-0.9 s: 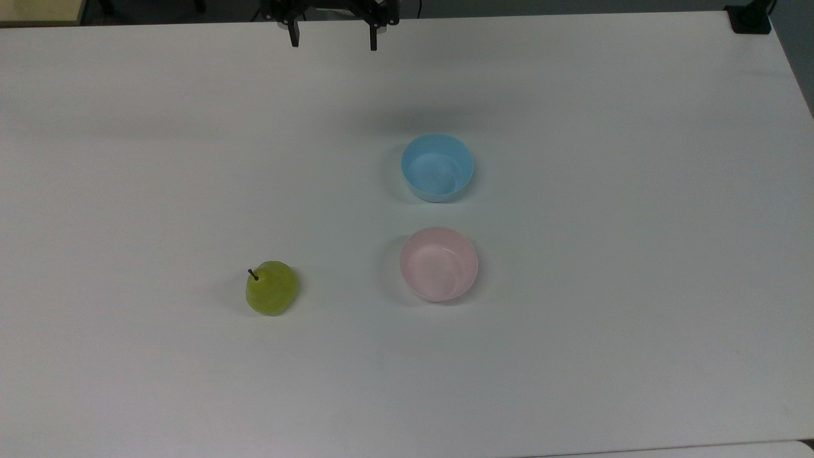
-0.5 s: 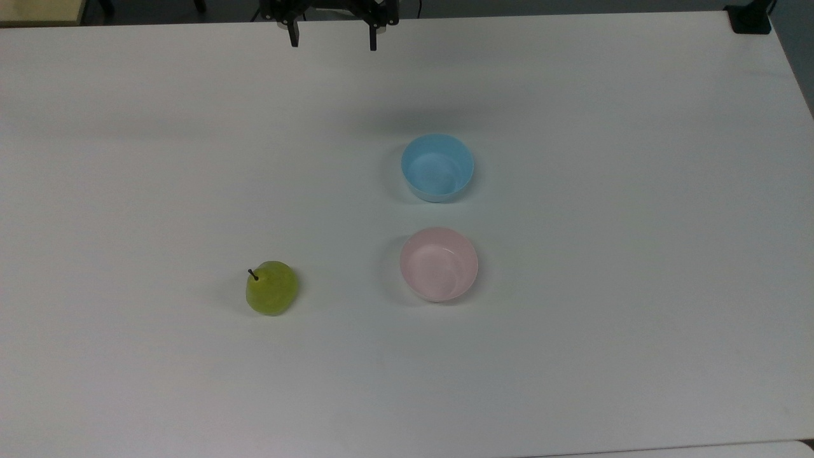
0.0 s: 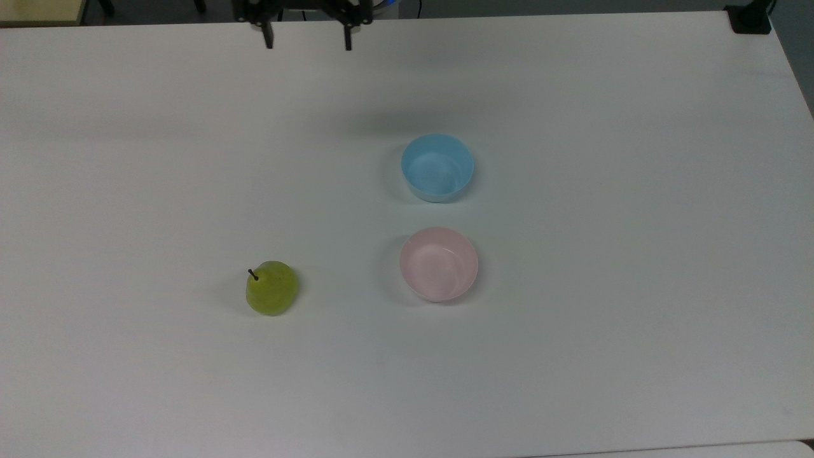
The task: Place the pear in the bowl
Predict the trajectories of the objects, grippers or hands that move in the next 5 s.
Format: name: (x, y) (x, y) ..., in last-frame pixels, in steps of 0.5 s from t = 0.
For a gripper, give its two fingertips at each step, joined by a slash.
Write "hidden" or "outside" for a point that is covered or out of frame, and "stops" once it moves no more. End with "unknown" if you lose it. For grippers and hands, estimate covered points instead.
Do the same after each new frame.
green pear: (272, 289) (272, 289) (272, 289) (272, 289) (272, 289) (279, 288) (309, 271) (357, 257) (417, 252) (433, 258) (434, 263)
gripper: (275, 43)/(346, 45) (217, 111)/(288, 111) (208, 202)/(273, 203) (221, 261)/(283, 261) (244, 291)/(303, 289) (251, 296)/(293, 294) (255, 283)/(299, 282) (333, 260)/(378, 263) (408, 251)/(451, 255) (414, 260)/(455, 263) (415, 268)/(458, 270)

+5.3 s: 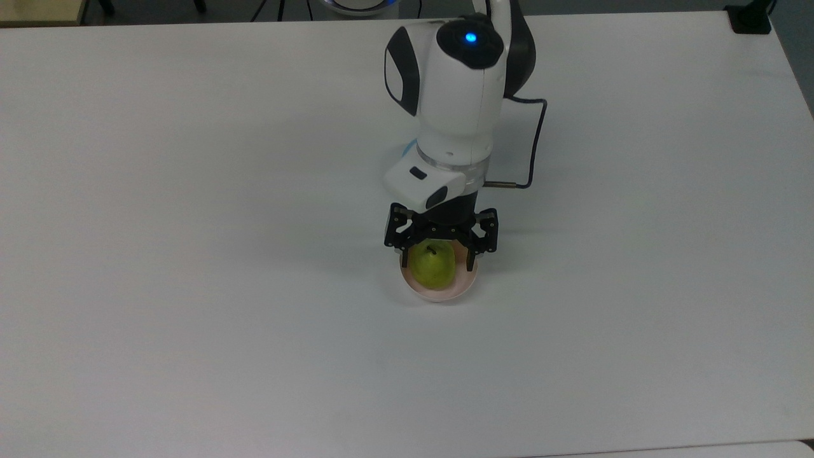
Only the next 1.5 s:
gripper: (408, 264)/(467, 267) (371, 198)/(436, 204) (317, 98)/(387, 104) (287, 44)/(358, 50)

